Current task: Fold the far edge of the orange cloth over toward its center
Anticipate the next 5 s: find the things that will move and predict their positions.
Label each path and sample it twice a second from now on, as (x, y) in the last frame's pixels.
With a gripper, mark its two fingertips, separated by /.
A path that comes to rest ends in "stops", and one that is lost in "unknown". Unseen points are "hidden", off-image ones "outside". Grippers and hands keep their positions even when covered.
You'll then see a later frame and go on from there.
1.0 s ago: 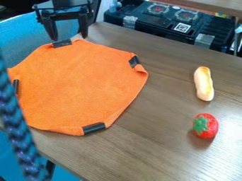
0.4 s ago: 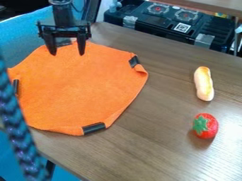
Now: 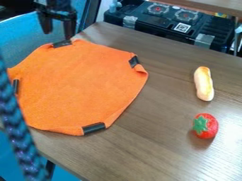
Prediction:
orange cloth: (74, 87) (74, 87) (74, 87) (74, 87) (74, 87) (74, 87) (74, 87) (73, 85) (72, 82) (75, 81) (79, 87)
black robot gripper: (47, 34)/(68, 40) (52, 33)/(68, 42) (48, 32)/(65, 43) (50, 31)/(66, 43) (54, 32)/(68, 43) (54, 35)/(67, 45) (54, 37)/(67, 47) (59, 43)/(64, 46) (60, 43)/(63, 46) (75, 37)/(78, 39) (89, 53)/(93, 55)

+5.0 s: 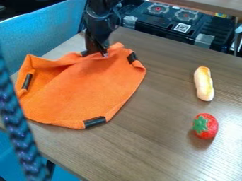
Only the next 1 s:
orange cloth: (79, 87) (80, 92) (80, 102)
black robot gripper: (89, 53)/(93, 55) (90, 70)/(93, 73) (89, 90)/(93, 93)

